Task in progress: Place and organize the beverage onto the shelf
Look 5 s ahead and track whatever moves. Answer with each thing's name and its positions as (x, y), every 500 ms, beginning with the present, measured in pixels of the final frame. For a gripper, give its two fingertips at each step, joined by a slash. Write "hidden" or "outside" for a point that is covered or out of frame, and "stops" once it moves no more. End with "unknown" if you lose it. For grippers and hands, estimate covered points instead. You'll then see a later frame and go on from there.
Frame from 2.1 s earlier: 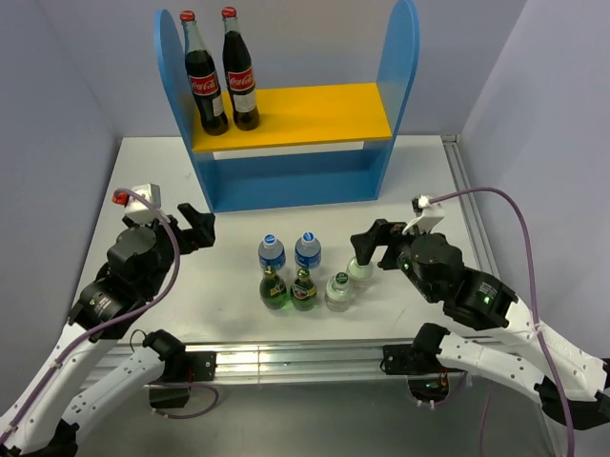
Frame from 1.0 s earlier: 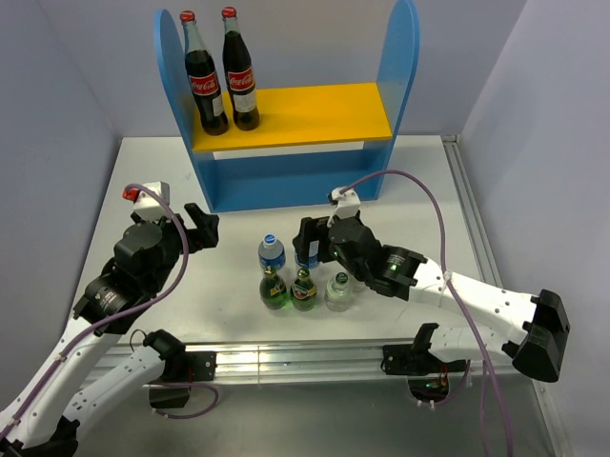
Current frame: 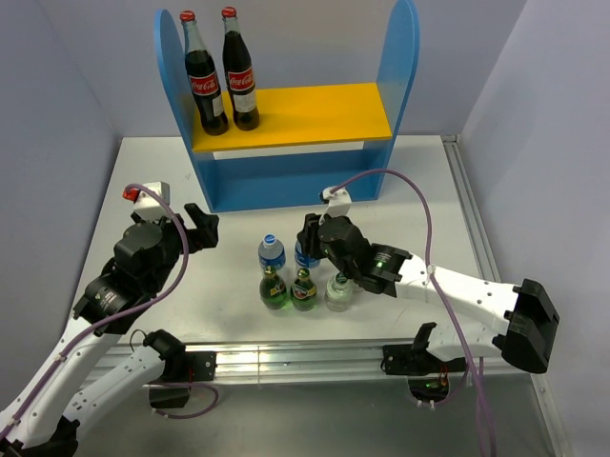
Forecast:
blue-label plastic bottle: (308, 254) (310, 250) (313, 198) (336, 129) (349, 109) (368, 96) (374, 87) (367, 82) stops
robot's right gripper: (299, 235)/(312, 233) (304, 232)/(316, 230) (313, 173)/(327, 171) (338, 92)/(354, 92) (358, 52)/(374, 53) (377, 47)/(391, 49) (387, 40)/(401, 43) (359, 34)/(394, 41) (343, 40)/(383, 45) (354, 64)/(396, 73) (274, 223)/(307, 213)

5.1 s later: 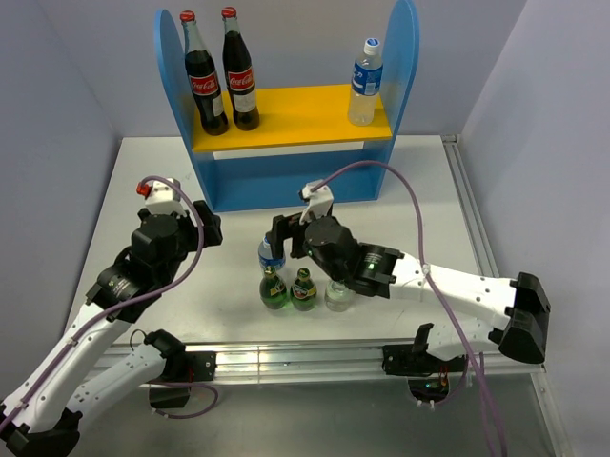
blue-label plastic bottle: (272, 257) (272, 257) (271, 257) (269, 255) (271, 232) (293, 162) (326, 101) (332, 96) (340, 89) (334, 87) (334, 87)
robot's right gripper: (268, 234)/(299, 223) (253, 251)/(284, 241) (258, 246)/(280, 239) (259, 238)/(275, 234) (262, 227)/(275, 222) (294, 119)/(310, 118) (330, 55)/(347, 57) (336, 55)/(351, 56) (342, 47)/(358, 50) (334, 49)/(349, 50) (318, 43)/(357, 48)

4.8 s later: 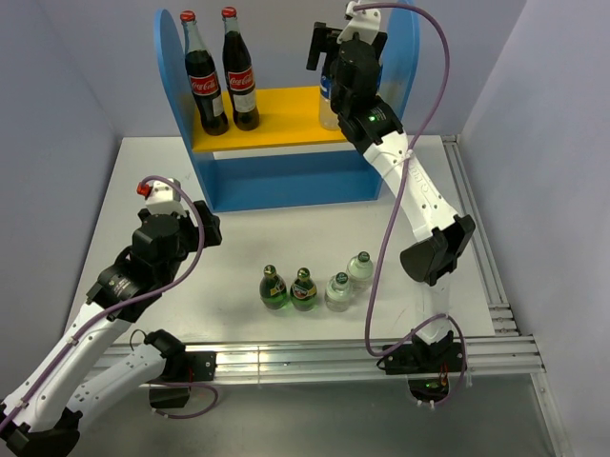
green glass bottle: (273, 288) (273, 288) (273, 288) (273, 288) (273, 288) (273, 288) hidden hidden hidden hidden (272, 267)
robot's left gripper: (183, 223)/(217, 218) (182, 223)/(217, 218) (193, 224)/(228, 222) (238, 269)/(276, 273) (245, 287)/(283, 288) (247, 274)/(283, 274) (254, 261)/(285, 261) (261, 263)/(277, 262) (251, 269)/(282, 268) (253, 281)/(283, 280) (254, 288)/(282, 288)
robot's right gripper: (321, 41)/(359, 46) (307, 60)/(347, 63) (321, 168)/(359, 169) (333, 251)/(367, 250) (354, 257)/(386, 257) (360, 259)/(391, 261) stops

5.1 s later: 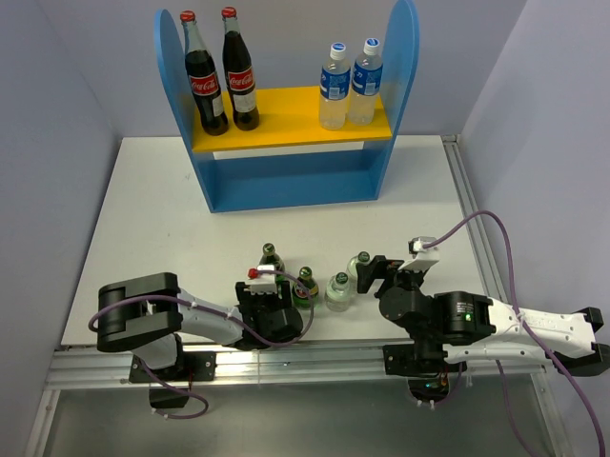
green glass bottle: (272, 267) (271, 265) (268, 258) (267, 251) (266, 244) (258, 228) (245, 199) (236, 183) (234, 177) stops
robot's left gripper: (254, 288)/(282, 287) (248, 284)/(277, 284) (253, 266)/(280, 266) (256, 257)/(281, 257) (257, 251)/(281, 251) (244, 240)/(268, 240) (235, 212)/(259, 210) (225, 199)/(247, 195) (225, 190)/(247, 185) (224, 188)/(246, 183) (223, 185)/(251, 179)

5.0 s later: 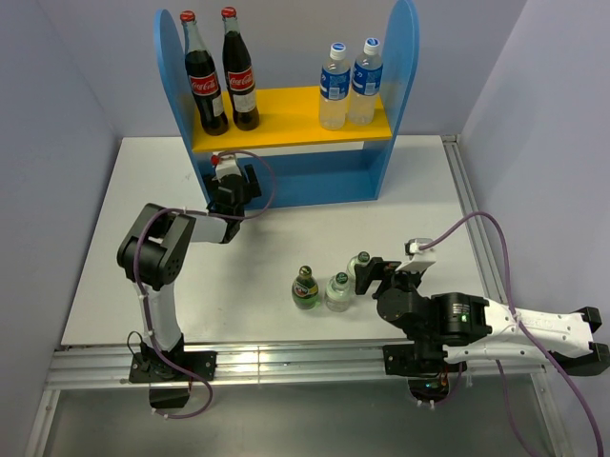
green glass bottle: (305, 288) (305, 288) (305, 288) (305, 288) (305, 288) (305, 288) (300, 278) (286, 261) (262, 221) (264, 197) (260, 184)
robot's left gripper: (223, 185)/(251, 179) (223, 189)/(251, 183) (221, 223)/(252, 216) (255, 284)/(284, 288) (276, 307)/(308, 317) (288, 291)/(320, 298) (292, 272)/(316, 275) (278, 257)/(302, 260) (252, 221)/(276, 221) (257, 194)/(280, 193) (250, 187)/(272, 185)

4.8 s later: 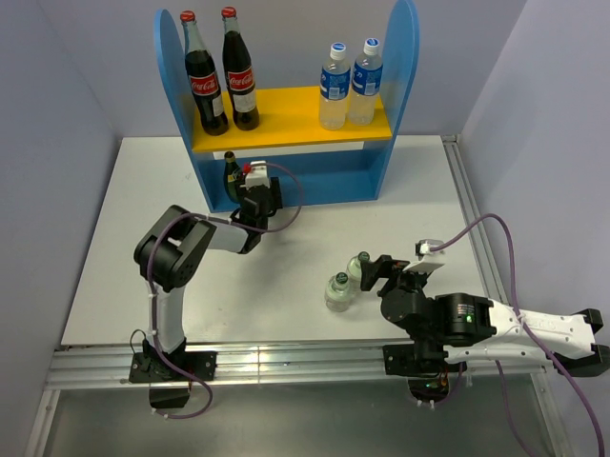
clear glass bottle with green cap: (338, 292) (338, 292) (338, 292) (338, 292) (338, 292) (338, 292) (338, 292) (338, 292) (338, 287) (337, 283) (334, 267)
robot's left gripper: (252, 190)/(274, 189) (249, 183)/(271, 181) (244, 179)/(268, 177) (244, 178)/(272, 174) (246, 197)/(276, 194) (245, 242)/(277, 240) (229, 271)/(264, 270) (229, 274)/(262, 273) stops
robot's right gripper: (363, 261)/(394, 264) (362, 261)/(394, 264) (362, 261)/(394, 264) (363, 261)/(394, 264) (363, 261)/(394, 263) (339, 279)/(369, 275) (321, 304)/(352, 299) (319, 294)/(351, 293) (317, 287)/(349, 288) (321, 282)/(346, 283) (311, 273)/(337, 273)

